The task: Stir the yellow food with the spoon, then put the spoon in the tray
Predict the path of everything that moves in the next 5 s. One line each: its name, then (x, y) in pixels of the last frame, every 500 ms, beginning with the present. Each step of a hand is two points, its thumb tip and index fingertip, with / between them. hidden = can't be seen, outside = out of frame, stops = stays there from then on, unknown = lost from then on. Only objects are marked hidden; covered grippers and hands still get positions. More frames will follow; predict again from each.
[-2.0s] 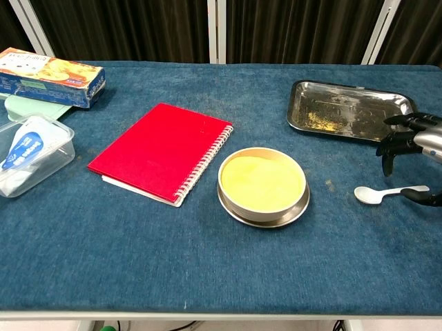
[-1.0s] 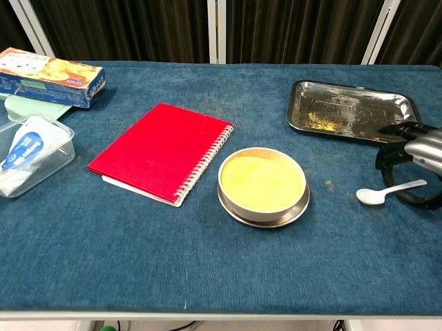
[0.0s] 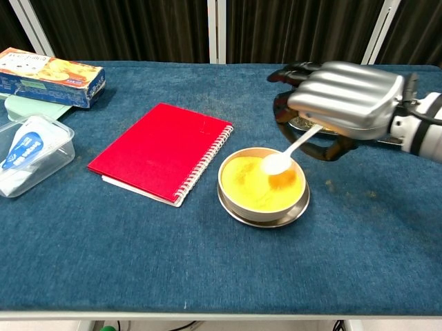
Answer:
white plastic spoon: (290, 150) (257, 168) (260, 172) (260, 172) (260, 172) (260, 172) (269, 150) (278, 139) (263, 148) (266, 147) (280, 137)
silver five-fingered robot hand: (302, 147)/(295, 141) (268, 165)/(260, 158) (278, 172)/(257, 155) (272, 174)/(261, 164) (270, 173)/(263, 164) (269, 172)/(263, 164) (280, 144)/(273, 138) (283, 135)/(274, 133) (267, 143)/(257, 141) (274, 141)/(264, 136) (290, 130)/(281, 125)

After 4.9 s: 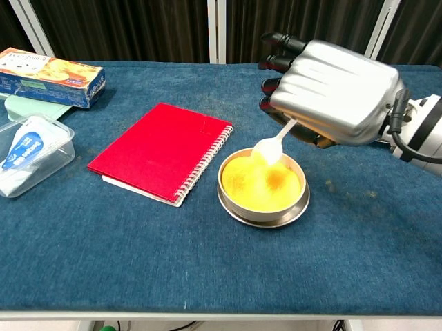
white plastic spoon: (280, 137) (280, 139) (274, 126) (257, 150) (267, 150) (273, 128) (257, 115) (255, 108) (259, 112) (264, 117) (274, 119)
silver five-fingered robot hand: (292, 129)/(284, 122) (285, 134)/(275, 132) (278, 124)/(269, 123) (263, 146)/(254, 144) (279, 140)/(271, 137) (285, 119)/(276, 116) (262, 111)/(252, 110) (260, 106)/(249, 105) (264, 109)/(254, 108) (269, 114)/(259, 112) (280, 114)/(270, 112)

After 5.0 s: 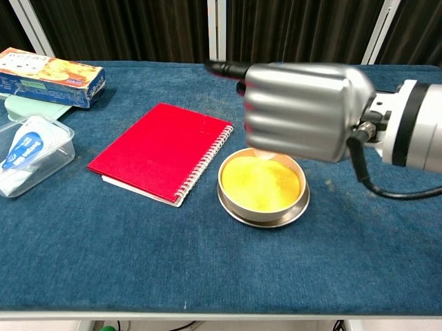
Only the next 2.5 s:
white plastic spoon: (274, 119) (323, 75) (370, 74) (355, 104) (346, 121) (346, 121)
silver five-fingered robot hand: (280, 114)/(270, 112) (341, 73)/(333, 66) (387, 74)/(378, 59) (388, 90)/(372, 50) (388, 100)/(367, 44) outside

